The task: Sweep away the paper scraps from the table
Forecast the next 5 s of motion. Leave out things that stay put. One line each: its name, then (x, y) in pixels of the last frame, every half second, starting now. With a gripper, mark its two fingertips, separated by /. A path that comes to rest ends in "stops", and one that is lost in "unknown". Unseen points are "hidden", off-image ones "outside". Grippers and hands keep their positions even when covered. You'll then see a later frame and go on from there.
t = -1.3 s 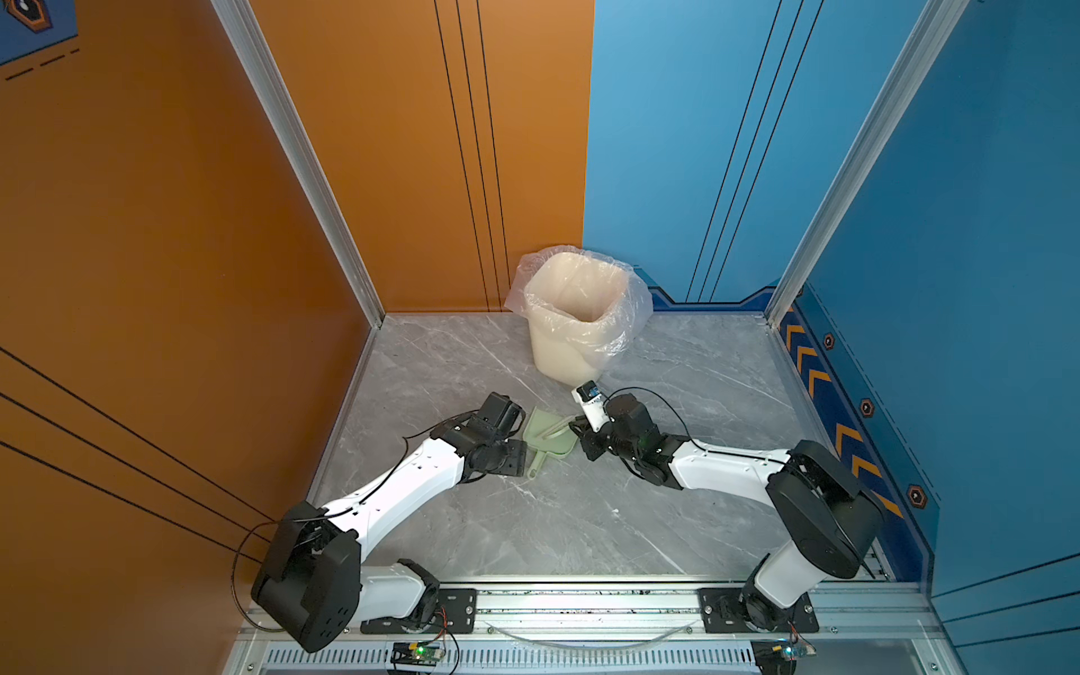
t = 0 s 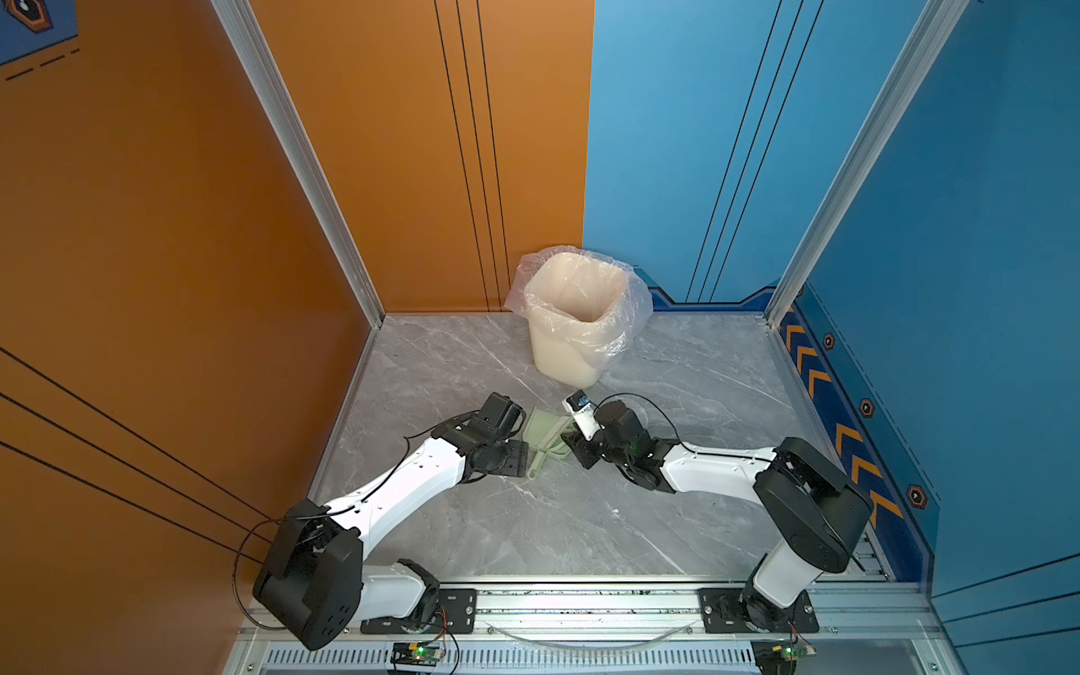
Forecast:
robot's left gripper: (488, 458)/(521, 461) (488, 458)/(522, 462) (487, 458)/(523, 461) (479, 451)/(521, 455) (469, 426)/(512, 433) (460, 402)/(505, 409) (452, 393)/(496, 400) (434, 398)/(477, 403) (427, 407)/(469, 410) stops
robot's right gripper: (562, 436)/(574, 426) (564, 438)/(578, 426) (568, 433)/(583, 422) (610, 410)/(627, 400) (664, 406)/(684, 399) (682, 417)/(703, 411) (697, 412)/(719, 409) (704, 408)/(726, 407) stops

